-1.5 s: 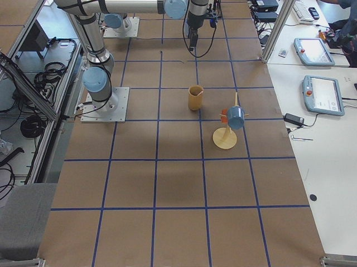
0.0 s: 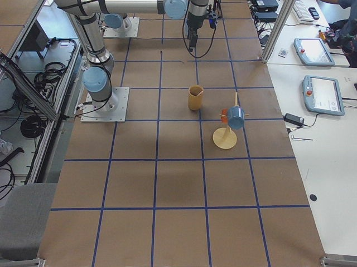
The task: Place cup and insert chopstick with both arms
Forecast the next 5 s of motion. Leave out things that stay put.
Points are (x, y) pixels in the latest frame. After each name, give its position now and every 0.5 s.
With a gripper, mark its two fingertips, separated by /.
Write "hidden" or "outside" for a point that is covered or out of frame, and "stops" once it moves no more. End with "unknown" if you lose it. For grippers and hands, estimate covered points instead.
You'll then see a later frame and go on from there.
robot's left gripper: outside outside outside outside outside outside outside/(190, 4) (189, 7)/(189, 14) (188, 13)/(188, 20) (188, 19)/(189, 24) (190, 23)/(190, 23)
robot's right gripper: (189, 40)/(190, 52) (187, 42)/(187, 53) (185, 44)/(186, 55) (185, 44)/(186, 55) (185, 43)/(185, 54) (184, 44)/(186, 55) (184, 52)/(188, 63) (182, 66)/(192, 77) (188, 74)/(201, 82) (189, 80)/(204, 87) (193, 84)/(208, 90)

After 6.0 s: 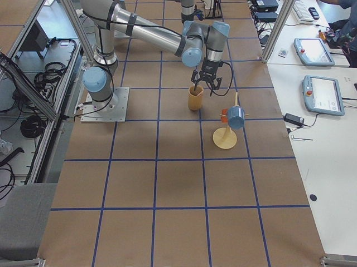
pink chopstick: (196, 97) (196, 97) (197, 97) (197, 97) (197, 92) (197, 86) (197, 73) (198, 59) (197, 48) (193, 41) (189, 37)
robot's left gripper: (188, 41)/(188, 41) (187, 46)/(187, 47) (187, 48)/(188, 49) (192, 39)/(196, 44) (198, 11)/(200, 18) outside stops
robot's right gripper: (195, 91)/(209, 96) (194, 96)/(206, 101) (198, 98)/(202, 99) (199, 97)/(201, 98) (199, 94)/(200, 94) (196, 87)/(197, 87) (195, 74)/(196, 74) (198, 58)/(199, 59) (193, 41)/(194, 42) (189, 34)/(190, 34) (183, 32)/(183, 32)

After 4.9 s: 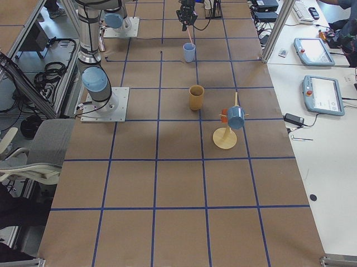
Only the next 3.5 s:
pink chopstick: (190, 36) (188, 41) (187, 46) stops
robot's right gripper: (184, 32)/(185, 32) (182, 32)/(182, 32) (181, 33)/(182, 33) (179, 28)/(187, 31) (190, 25)/(200, 30) (210, 38)/(216, 49) (209, 41)/(211, 52) (199, 35)/(200, 46)

